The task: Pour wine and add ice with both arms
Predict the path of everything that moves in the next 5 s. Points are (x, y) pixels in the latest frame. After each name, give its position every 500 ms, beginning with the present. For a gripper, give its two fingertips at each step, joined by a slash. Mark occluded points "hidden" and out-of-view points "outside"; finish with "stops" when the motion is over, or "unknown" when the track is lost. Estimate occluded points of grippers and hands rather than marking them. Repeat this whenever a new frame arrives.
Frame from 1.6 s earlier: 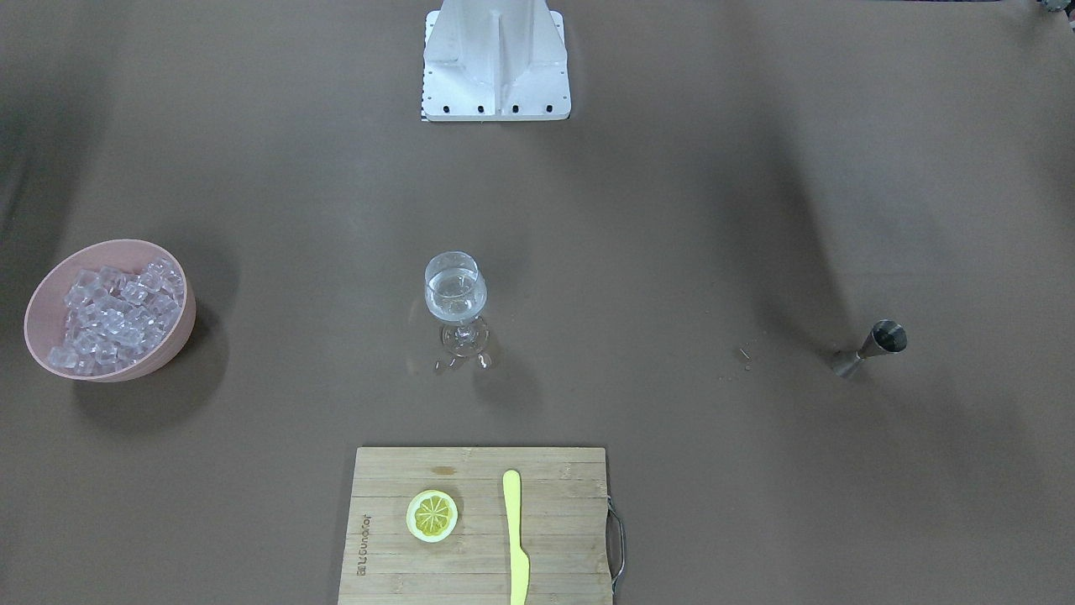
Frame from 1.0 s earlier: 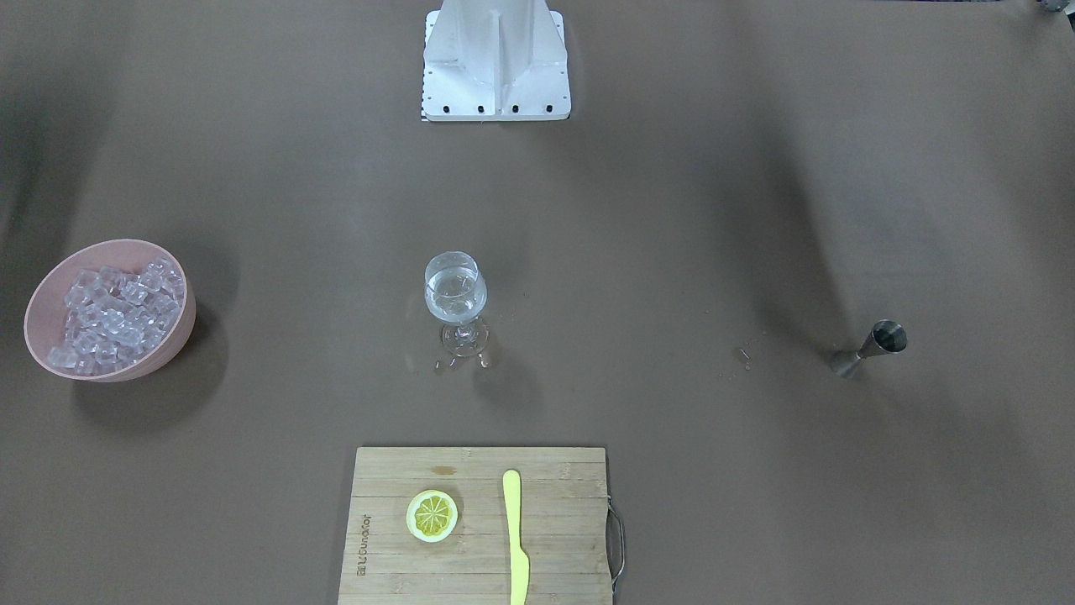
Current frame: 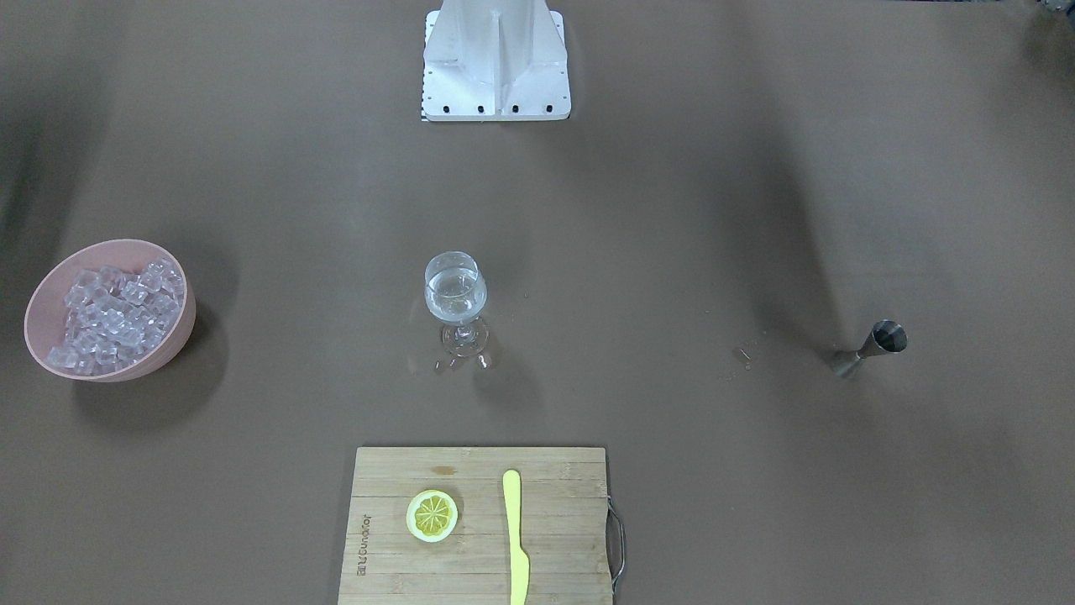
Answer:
robot's left gripper: outside outside outside/(1055, 320) (953, 335)/(886, 320) (929, 306)/(862, 305) (950, 289)/(879, 297) (919, 285)/(858, 293) (912, 302)/(855, 312) (900, 316)/(844, 327) (890, 331)/(835, 342) (890, 339)/(835, 350)

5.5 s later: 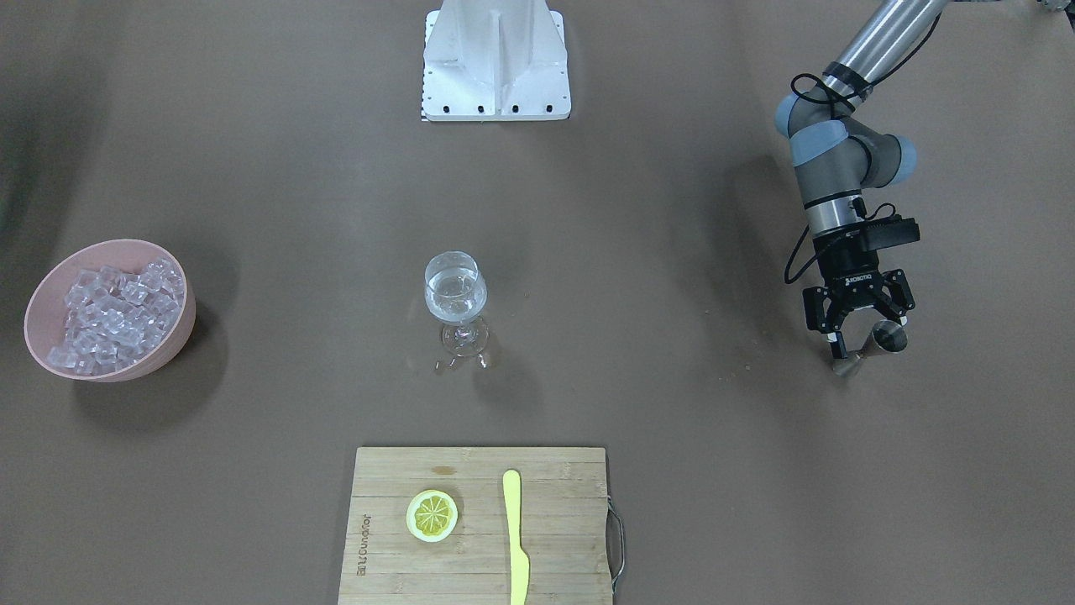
steel jigger: (868, 348) (868, 348) (868, 348) (868, 348) (868, 348) (862, 346) (848, 342) (802, 329) (738, 293) (670, 257) (599, 231)
robot's left gripper: (898, 345)/(844, 358) (901, 355)/(847, 370) (898, 361)/(848, 375) (882, 371)/(858, 377) (884, 370)/(859, 375) (879, 371)/(865, 374) (860, 369)/(845, 371) (803, 359)/(786, 358) (717, 323)/(702, 317) (659, 288)/(646, 279) (585, 250)/(575, 238)

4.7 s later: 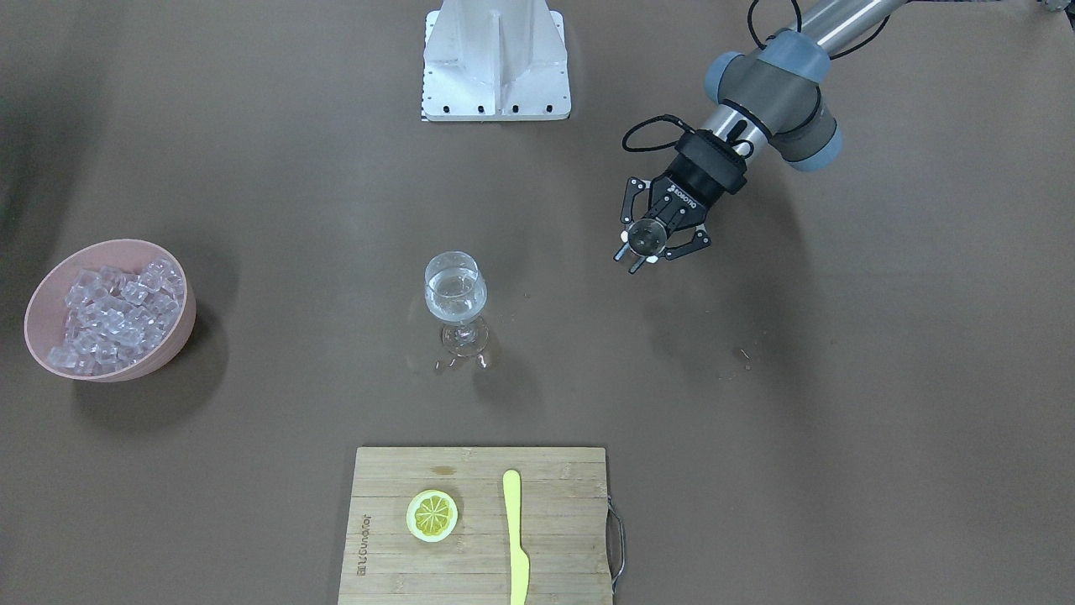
steel jigger: (643, 245) (578, 224) (513, 202) (493, 198) (484, 197) (475, 197) (477, 206) (482, 217) (484, 224) stops
robot's left gripper: (632, 275)/(619, 265) (567, 246)/(557, 234) (509, 232)/(499, 219) (483, 226)/(473, 214) (481, 225)/(470, 214) (484, 226)/(473, 215) (490, 236)/(479, 225) (499, 247)/(487, 236) (502, 256)/(490, 246) stops

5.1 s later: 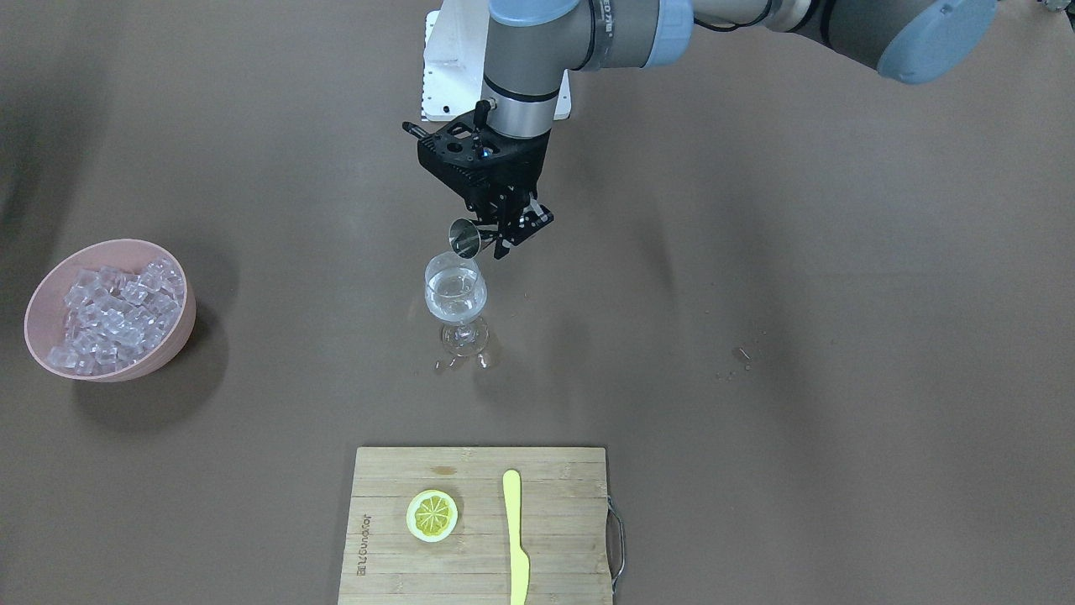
robot's left gripper: (501, 257)/(489, 248) (503, 255)/(492, 245) (501, 258)/(489, 249) (506, 260)/(494, 251) (506, 256)/(494, 247) (513, 262)/(502, 254) (519, 262)/(508, 254) (529, 258)/(518, 250) (520, 254)/(509, 246) (513, 258)/(503, 250) (499, 257)/(488, 249)

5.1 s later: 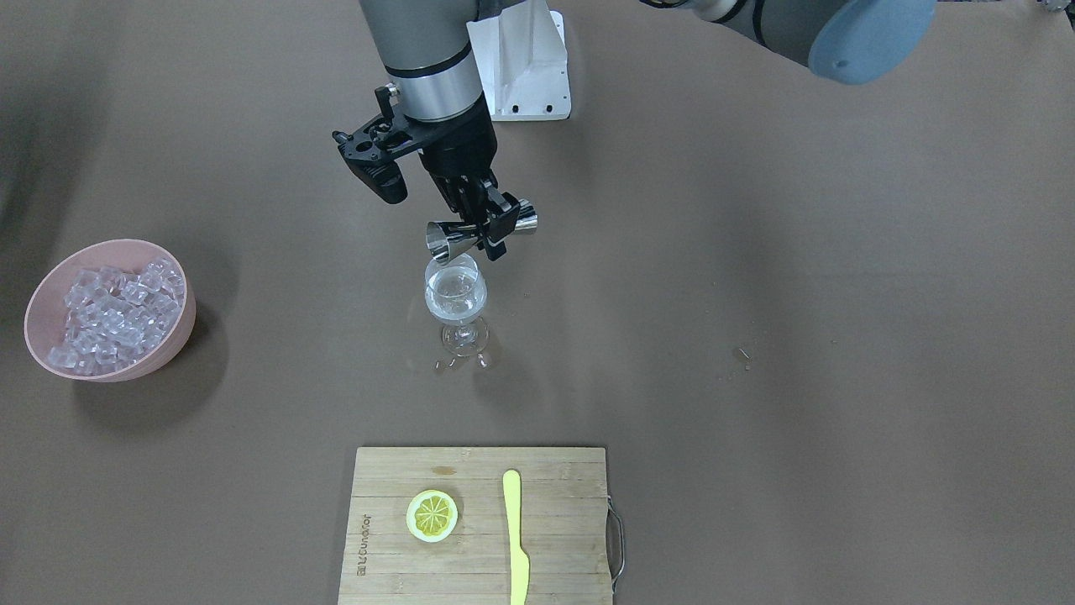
steel jigger: (479, 229) (502, 247) (621, 269) (750, 291) (879, 313) (936, 330) (896, 324) (833, 314) (824, 316) (824, 321) (823, 325)
robot's left gripper: (499, 258)/(488, 249) (525, 270)/(512, 260) (636, 302)/(619, 292) (785, 334)/(766, 325) (871, 336)/(853, 328) (920, 361)/(902, 353) (904, 353)/(888, 346) (826, 341)/(811, 336) (832, 344)/(814, 343) (880, 351)/(864, 354) (841, 353)/(827, 356)

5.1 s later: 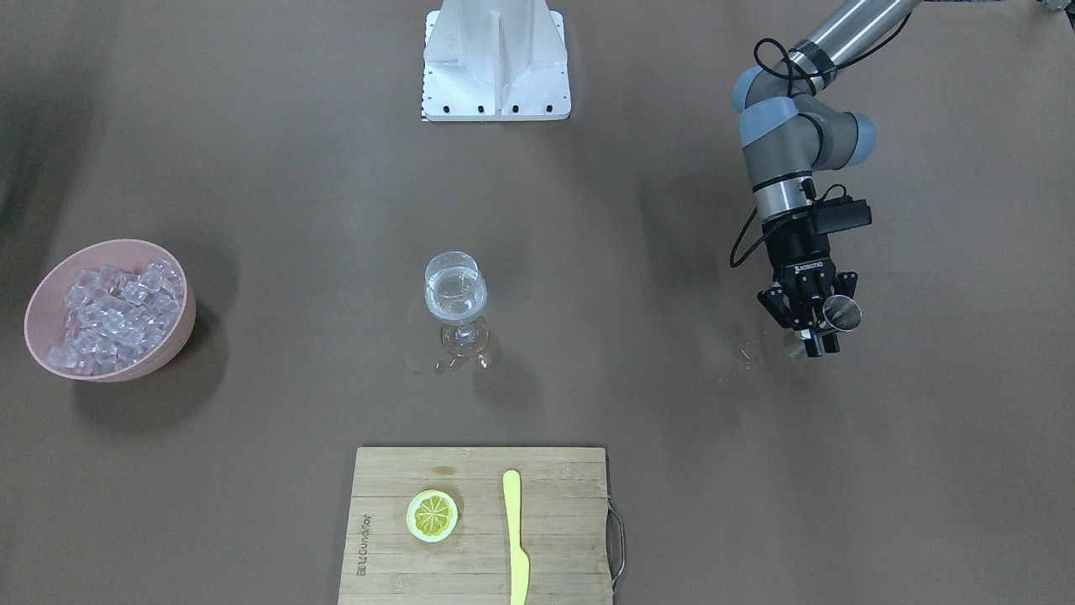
steel jigger: (823, 326) (789, 317) (754, 309) (729, 303) stops
robot's left gripper: (833, 353)/(818, 357) (753, 334)/(738, 336) (741, 328)/(726, 330) (740, 328)/(725, 330) (739, 329)/(724, 331) (749, 326)/(714, 331) (756, 317)/(697, 323) (770, 317)/(707, 320) (801, 313)/(731, 312) (882, 311)/(803, 305) (1041, 298)/(948, 284)

